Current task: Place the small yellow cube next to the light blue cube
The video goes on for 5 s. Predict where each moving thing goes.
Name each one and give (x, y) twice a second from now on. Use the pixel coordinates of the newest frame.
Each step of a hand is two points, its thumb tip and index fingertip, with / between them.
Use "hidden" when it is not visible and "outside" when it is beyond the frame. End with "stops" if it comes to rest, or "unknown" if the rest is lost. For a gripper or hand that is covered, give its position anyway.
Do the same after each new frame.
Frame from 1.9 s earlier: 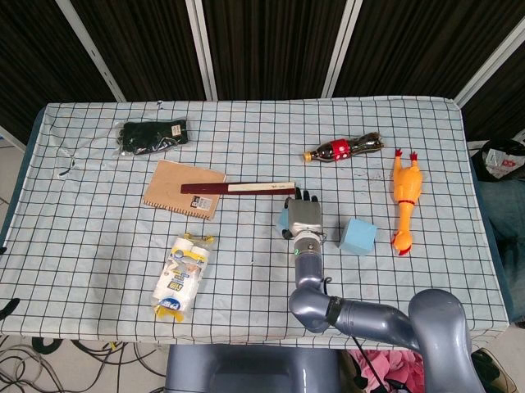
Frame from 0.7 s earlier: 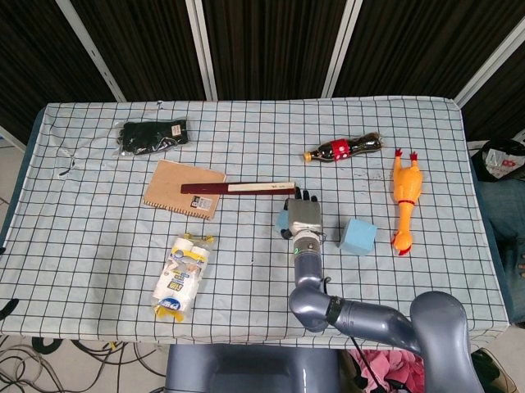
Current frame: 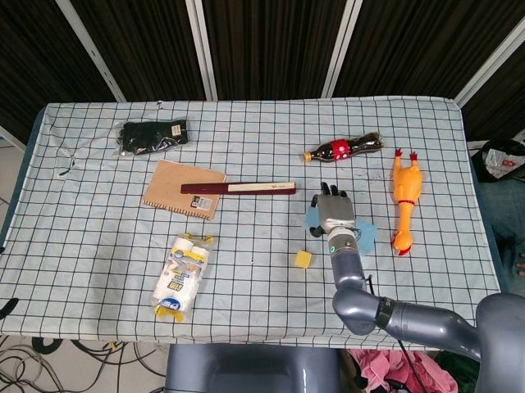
small light blue cube: (315, 219) (329, 223) (334, 227) (337, 228) (338, 228) (338, 229) (338, 229) (339, 229) (339, 230) (339, 230) hidden
five-fingered robot hand: (313, 229)/(313, 205) (325, 234)/(326, 210) (332, 237)/(333, 214) (333, 237)/(334, 214) (335, 238)/(335, 215) (335, 239)/(336, 217) (335, 240)/(336, 218) (336, 240)/(336, 217) (337, 241)/(336, 217) (336, 242)/(335, 214) (327, 245)/(324, 212)

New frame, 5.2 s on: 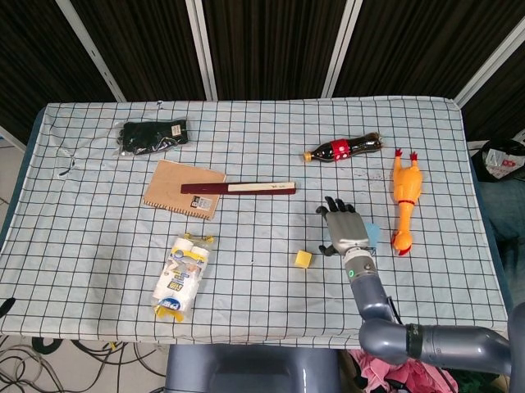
small yellow cube: (303, 260) (303, 260) (303, 260) (303, 260) (303, 260) (301, 259) (296, 256) (305, 232) (316, 219) (318, 221) (322, 224)
five-fingered robot hand: (321, 246)/(317, 212) (310, 273)/(307, 238) (300, 277)/(298, 246) (300, 272)/(299, 244) (300, 270)/(300, 247) (300, 268)/(300, 248) (295, 266)/(295, 245) (305, 242)/(305, 221) (315, 228)/(317, 208) (318, 229)/(320, 210) (321, 233)/(323, 213)

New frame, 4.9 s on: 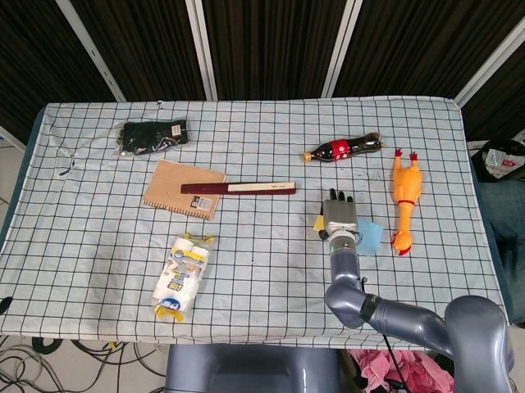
five-fingered robot hand: (321, 233)/(322, 213) (323, 233)/(323, 214) (324, 233)/(324, 214) (323, 234)/(323, 215) (321, 236)/(321, 215) (320, 236)/(319, 216) (314, 239)/(312, 217) (316, 241)/(314, 220) stops

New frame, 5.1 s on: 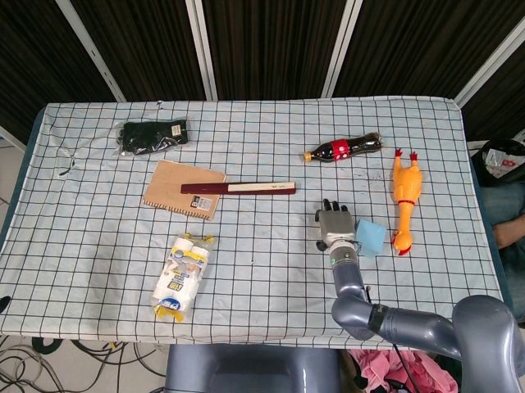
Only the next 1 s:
five-fingered robot hand: (318, 243)/(317, 220) (318, 226)/(316, 186) (380, 261)/(383, 214)

